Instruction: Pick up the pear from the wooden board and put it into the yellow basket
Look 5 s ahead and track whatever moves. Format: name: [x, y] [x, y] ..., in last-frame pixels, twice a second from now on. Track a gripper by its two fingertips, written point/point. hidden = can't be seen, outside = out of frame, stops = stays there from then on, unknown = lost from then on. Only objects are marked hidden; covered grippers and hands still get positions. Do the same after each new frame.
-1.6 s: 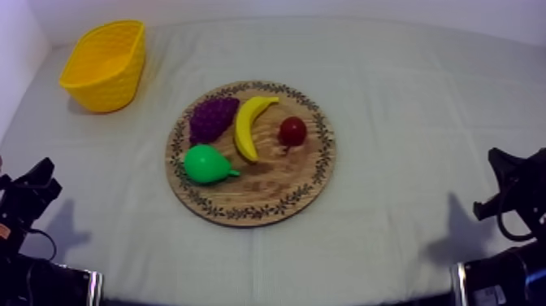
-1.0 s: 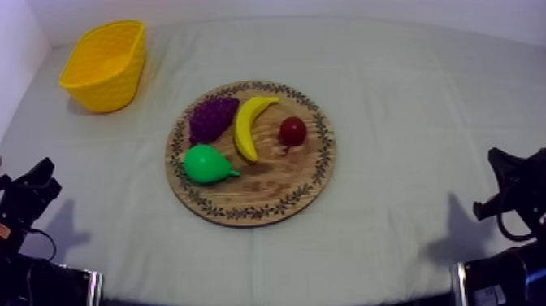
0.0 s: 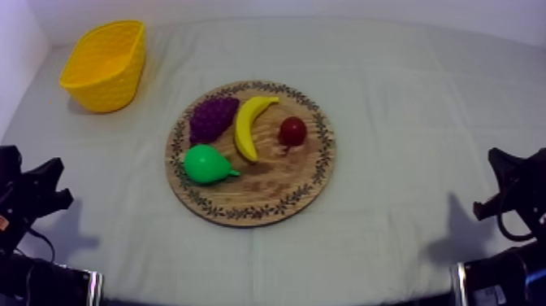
robot's left gripper: [60, 166]/[60, 166] [69, 161]/[69, 161] [84, 153]/[84, 153] [107, 140]/[107, 140] [149, 137]/[149, 137] [170, 127]/[175, 144] [166, 119]/[177, 156] [167, 118]/[182, 169] [182, 139]/[197, 191] [190, 148]/[204, 196] [190, 155]/[206, 201]

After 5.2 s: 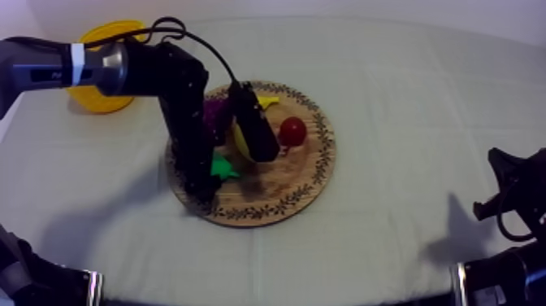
green toy pear: [208, 167] [213, 171] [217, 160] [218, 121] [206, 87] [172, 62] [134, 34] [94, 11] [79, 15] [87, 35] [101, 59]
robot's left gripper: [192, 157]/[208, 202] [197, 160]/[211, 193] [197, 154]/[211, 186] [195, 118]/[210, 152] [178, 94]/[203, 121] [155, 86]/[191, 97] [117, 49]/[152, 48] [73, 27]/[105, 20] [65, 33]/[94, 26] [76, 52]/[103, 47] [89, 72]/[115, 68]

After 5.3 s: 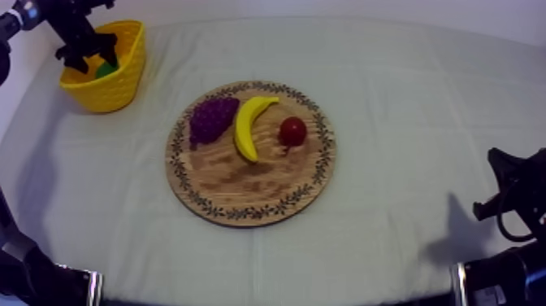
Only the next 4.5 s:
robot's left gripper: [86, 76]/[118, 71] [77, 69]/[115, 64] [58, 51]/[98, 47] [38, 49]/[73, 44] [20, 67]/[45, 65] [19, 91]/[36, 91] [25, 128]/[34, 128] [42, 163]/[43, 163] stops

